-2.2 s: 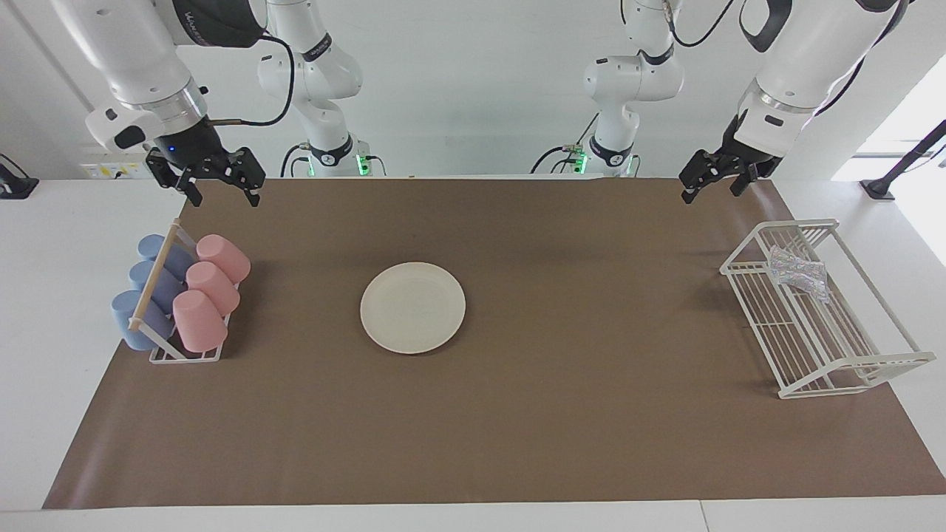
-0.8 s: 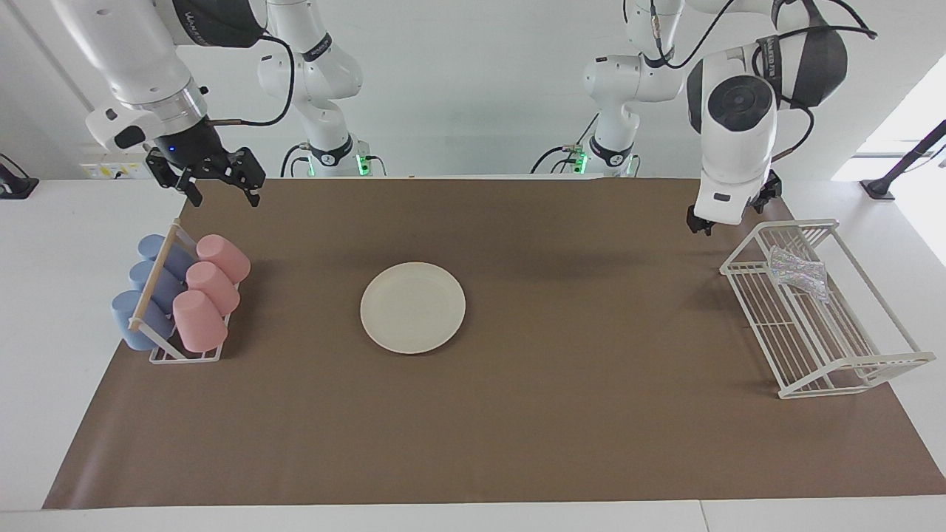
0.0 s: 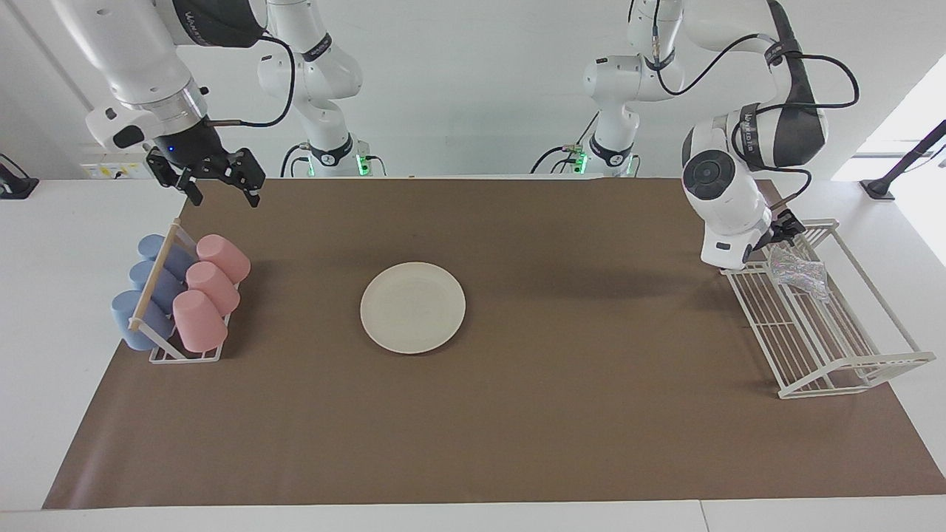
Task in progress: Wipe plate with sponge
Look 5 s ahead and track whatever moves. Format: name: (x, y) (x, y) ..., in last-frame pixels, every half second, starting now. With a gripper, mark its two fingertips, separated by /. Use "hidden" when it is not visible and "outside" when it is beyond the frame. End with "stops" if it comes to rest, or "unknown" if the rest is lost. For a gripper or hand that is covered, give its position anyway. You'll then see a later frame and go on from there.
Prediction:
silver mesh sponge: (798, 273) (798, 273) (801, 275) (805, 279) (805, 278) (788, 273) (762, 269) (714, 270) (629, 277) (590, 270) (557, 240)
robot's left gripper: (743, 264)/(788, 242) (753, 272)/(798, 251) (773, 267)/(781, 263) (781, 266)/(783, 266) (783, 263)/(785, 262) (767, 252)/(769, 251) (736, 246)/(738, 245) (669, 255)/(670, 254) (630, 261)/(631, 261) (601, 255)/(601, 254) (567, 220)/(567, 220)
robot's right gripper: (201, 202)/(254, 204) (201, 202)/(254, 204) (203, 201)/(255, 205) (211, 191)/(259, 201) (217, 191)/(265, 201) (234, 187)/(277, 204) (247, 183)/(287, 204) (252, 180)/(292, 201) (309, 164)/(336, 192) (376, 156)/(395, 187) (436, 167)/(452, 194)

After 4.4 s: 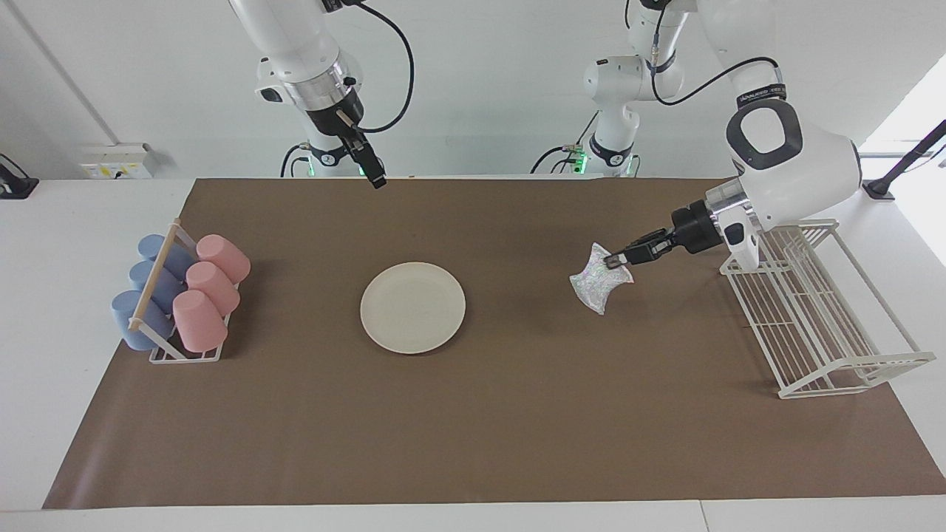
silver mesh sponge: (599, 278) (565, 248) (532, 217) (520, 206) (508, 196) (508, 192) (508, 189) (508, 185) (501, 191) (477, 218) (445, 270)
robot's left gripper: (609, 262)/(609, 262) (577, 229)/(577, 229) (550, 199)/(550, 200) (539, 186)/(539, 186) (528, 173)/(528, 174) (529, 171)/(529, 172) (529, 168)/(529, 169) (529, 165)/(529, 166) (529, 163)/(529, 170) (540, 159)/(546, 181) (561, 177)/(578, 195)
robot's right gripper: (361, 155)/(381, 185) (424, 165)/(440, 193) (445, 173)/(459, 198) (469, 173)/(479, 201) (497, 167)/(508, 195) (496, 175)/(507, 203) (499, 178)/(509, 202) (503, 192)/(506, 196) (495, 199)/(496, 202) (475, 221)/(476, 224) (436, 278)/(438, 281)

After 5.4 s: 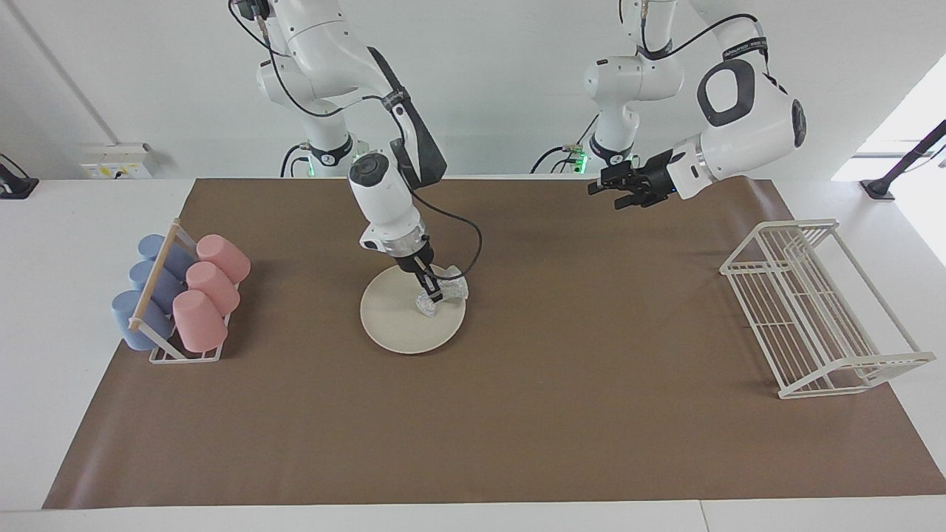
silver mesh sponge: (442, 291) (417, 304) (410, 306) (437, 293) (411, 307) (415, 304) (439, 284) (428, 243) (413, 184) (433, 157) (433, 157)
robot's left gripper: (590, 190)/(614, 204) (638, 197)/(675, 202) (684, 189)/(728, 186) (705, 187)/(752, 181) (692, 189)/(740, 185) (692, 192)/(739, 187) (689, 194)/(736, 190) (688, 194)/(736, 190) (683, 193)/(728, 191) (670, 192)/(710, 192) (623, 187)/(648, 191)
robot's right gripper: (436, 298)/(437, 300) (416, 310)/(418, 312) (398, 314)/(400, 317) (437, 299)/(439, 302) (399, 316)/(401, 319) (421, 307)/(423, 309) (433, 298)/(436, 301) (416, 235)/(419, 238) (401, 174)/(403, 178) (425, 163)/(427, 166) (428, 165)/(430, 168)

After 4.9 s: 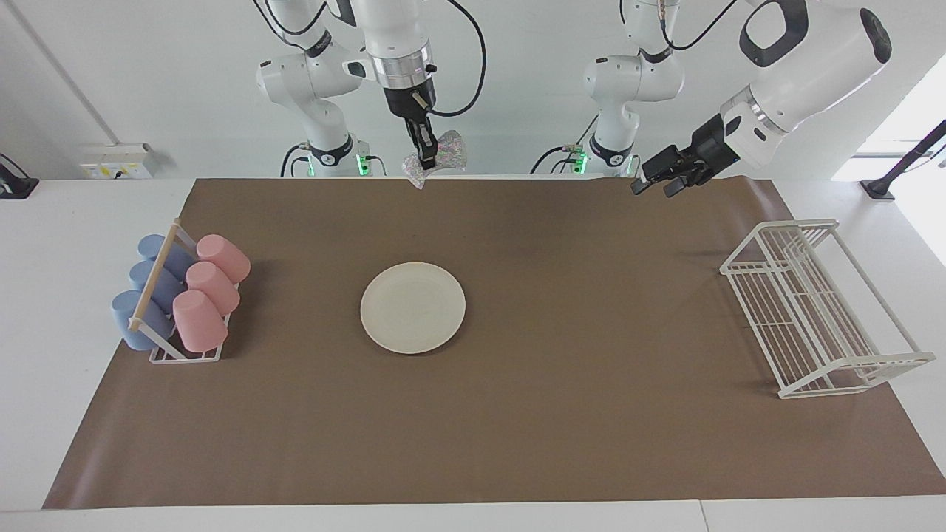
silver mesh sponge: (433, 157) (435, 157) (435, 157) (435, 157) (437, 164) (438, 167) (438, 167) (438, 167) (468, 194) (531, 211) (568, 200)
robot's left gripper: (634, 189)/(663, 192) (579, 178)/(593, 185) (518, 170)/(523, 179) (478, 158)/(485, 166) (460, 148)/(468, 155) (454, 159)/(457, 161) (455, 161)/(456, 161) (457, 162)/(457, 163) (486, 187)/(486, 187) (548, 208)/(549, 208) (584, 195)/(585, 195)
robot's right gripper: (428, 165)/(429, 168) (429, 165)/(430, 168) (429, 165)/(430, 168) (429, 165)/(430, 168) (431, 171)/(433, 174) (432, 173)/(434, 176) (432, 173)/(434, 176) (410, 163)/(425, 185) (345, 173)/(375, 197) (292, 187)/(332, 202) (244, 218)/(296, 221)

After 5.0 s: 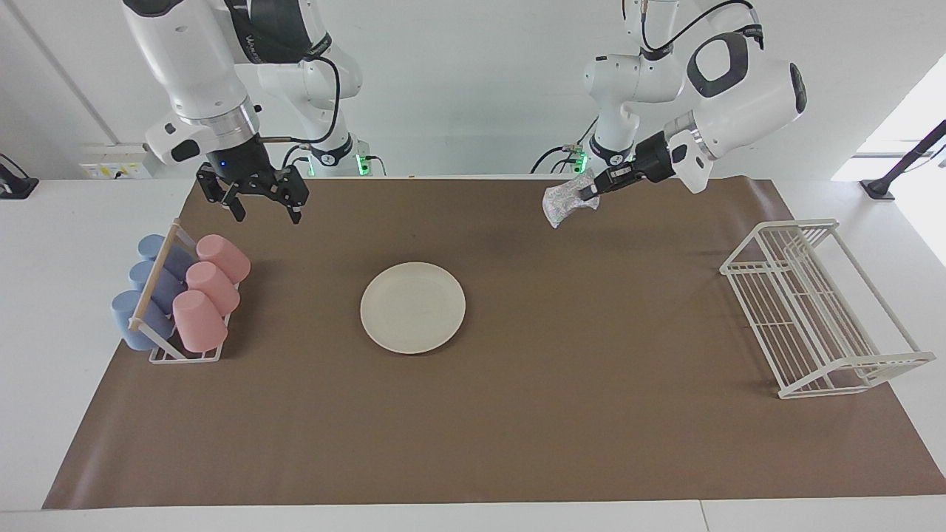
silver mesh sponge: (569, 199) (603, 205) (659, 210) (738, 213) (785, 229) (798, 264) (795, 272) stops
robot's left gripper: (585, 196)/(586, 196) (618, 204)/(620, 203) (674, 205)/(676, 205) (743, 196)/(746, 195) (784, 223)/(787, 222) (796, 262)/(799, 260) (789, 266)/(791, 264) (780, 277)/(800, 259) (769, 283)/(806, 249) (758, 279)/(794, 244) (734, 222)/(777, 195)
robot's right gripper: (243, 219)/(295, 221) (216, 219)/(271, 215) (217, 216)/(272, 213) (214, 215)/(269, 211) (198, 200)/(250, 199) stops

